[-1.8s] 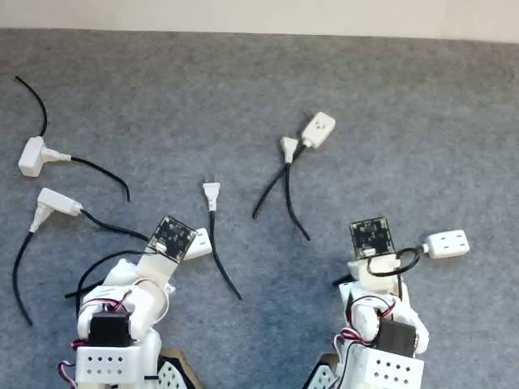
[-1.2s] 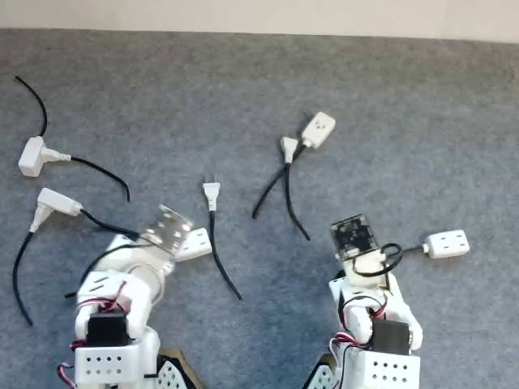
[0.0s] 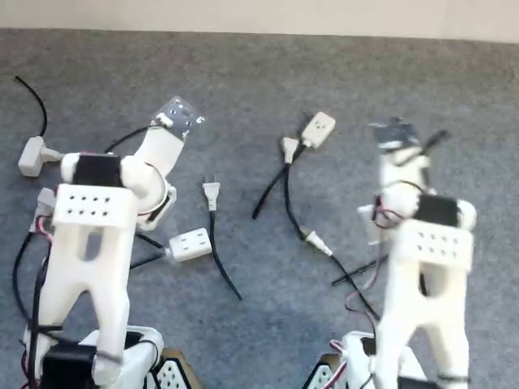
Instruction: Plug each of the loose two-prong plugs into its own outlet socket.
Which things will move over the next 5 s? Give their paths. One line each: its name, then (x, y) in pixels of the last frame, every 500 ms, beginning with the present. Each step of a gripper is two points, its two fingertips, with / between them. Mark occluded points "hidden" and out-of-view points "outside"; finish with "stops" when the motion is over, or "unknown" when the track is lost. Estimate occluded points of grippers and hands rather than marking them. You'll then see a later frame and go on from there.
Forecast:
left gripper: (135, 218)/(145, 224) (121, 222)/(131, 230) (131, 235)/(167, 259) (64, 206)/(103, 215) outside outside outside (121, 203)/(165, 222) (120, 203)/(164, 222) (119, 203)/(163, 222) (121, 198)/(166, 216)
right gripper: (386, 237)/(401, 235) (314, 243)/(332, 233) (324, 250)/(344, 240) (323, 251)/(345, 240) (316, 250)/(336, 239) (313, 251)/(332, 238) (312, 251)/(331, 238) (311, 251)/(329, 238) (311, 251)/(327, 240) (311, 251)/(324, 242) (305, 242)/(318, 234)

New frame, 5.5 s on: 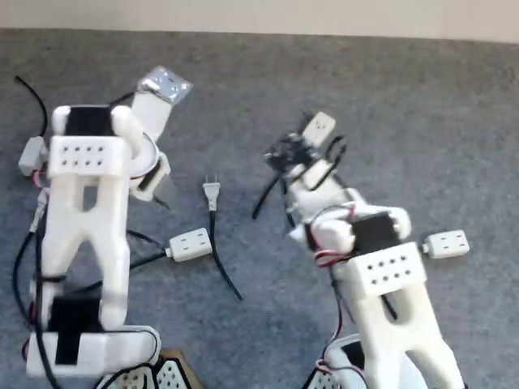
white two-prong plug with black cord: hidden hidden hidden hidden (218, 241) (217, 235) hidden (209, 228) (204, 236) (207, 233) (208, 232)
left gripper: (124, 192)/(169, 208) (128, 207)/(187, 219) (131, 222)/(206, 229) (139, 226)/(212, 228) (144, 227)/(214, 225) (129, 221)/(204, 221) (28, 187)/(93, 167) outside outside outside outside
right gripper: (298, 231)/(311, 224) (264, 245)/(276, 236) (230, 258)/(241, 249) (220, 255)/(231, 245) (217, 248)/(227, 238) (216, 242)/(226, 233) (209, 232)/(220, 223) (206, 232)/(216, 223) (200, 240)/(211, 231) (203, 237)/(213, 228) (204, 236)/(214, 227)

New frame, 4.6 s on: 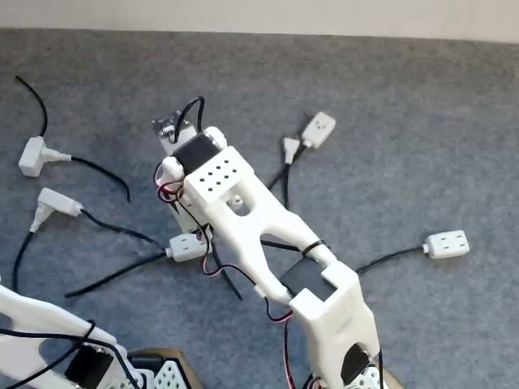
right gripper: (204, 236)/(214, 227) (204, 236)/(214, 227) (204, 236)/(214, 227) (198, 237)/(209, 228) (197, 239)/(208, 230) (199, 242)/(210, 233) (202, 246)/(212, 237) (200, 241)/(211, 233) (197, 243)/(208, 234) stops

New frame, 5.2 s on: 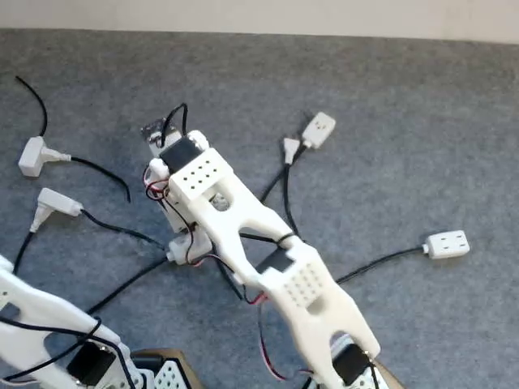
white two-prong plug with black cord: (199, 237) (200, 237) (200, 237) (200, 237) hidden hidden hidden hidden hidden hidden (39, 179)
white outlet socket with black cord: (190, 246) (191, 247) (191, 247) (191, 247) (191, 247) hidden hidden hidden hidden hidden (16, 187)
left gripper: outside (25, 200)/(72, 196) (85, 199)/(137, 218) (141, 231)/(178, 267) (170, 241)/(197, 278) outside outside outside (0, 188)/(15, 182) (26, 181)/(60, 175) (112, 162)/(157, 168)
right gripper: (191, 240)/(206, 230) (213, 209)/(241, 196) (278, 197)/(308, 186) (315, 250)/(338, 242) (325, 261)/(346, 255) (326, 261)/(347, 255) (326, 261)/(347, 255) (326, 262)/(347, 256) (326, 263)/(347, 258) (331, 262)/(353, 258) (350, 258)/(375, 258)

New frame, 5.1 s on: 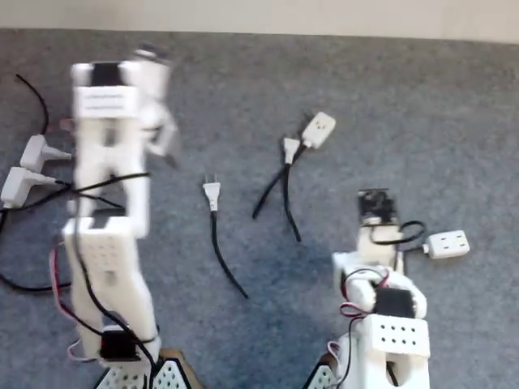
white outlet socket with black cord: (446, 244) hidden hidden hidden hidden hidden hidden hidden hidden (143, 259) (143, 259)
left gripper: (130, 158)/(176, 166) (142, 165)/(188, 181) (153, 173)/(200, 196) (150, 174)/(197, 199) (145, 174)/(193, 198) (139, 176)/(188, 199) (131, 178)/(180, 200) (95, 191)/(140, 207) (52, 207)/(93, 216) (9, 224)/(45, 224) (38, 227)/(78, 239)
right gripper: (354, 258)/(379, 258) (382, 248)/(410, 257) (410, 239)/(441, 256) (426, 227)/(454, 249) (439, 218)/(459, 241) (431, 202)/(451, 220) (412, 177)/(437, 189) (337, 198)/(360, 200) (247, 231)/(268, 223) (158, 263)/(177, 245) (219, 259)/(241, 247)

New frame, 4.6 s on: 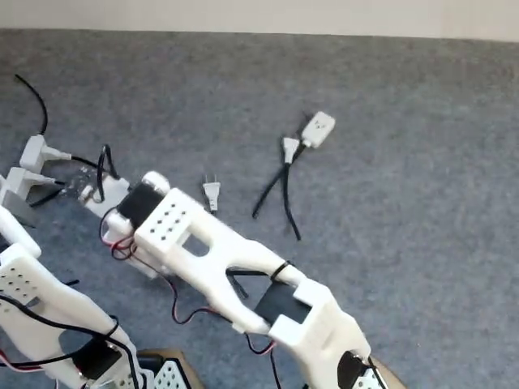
white outlet socket with black cord: (143, 259) (143, 259) (143, 259) (143, 259) (149, 254) (160, 246) (164, 243) hidden (196, 280) (193, 285) (192, 280)
left gripper: (0, 227)/(36, 226) (48, 228)/(88, 242) (96, 228)/(141, 259) (100, 251)/(144, 284) (120, 250)/(160, 277) (145, 245)/(178, 259) (162, 235)/(183, 247) (182, 241)/(193, 265) (188, 269)/(194, 298) (184, 274)/(191, 304) (179, 273)/(187, 301)
right gripper: (140, 270)/(158, 250) (239, 257)/(262, 246) (338, 243)/(366, 242) (354, 258)/(378, 256) (353, 263)/(375, 261) stops

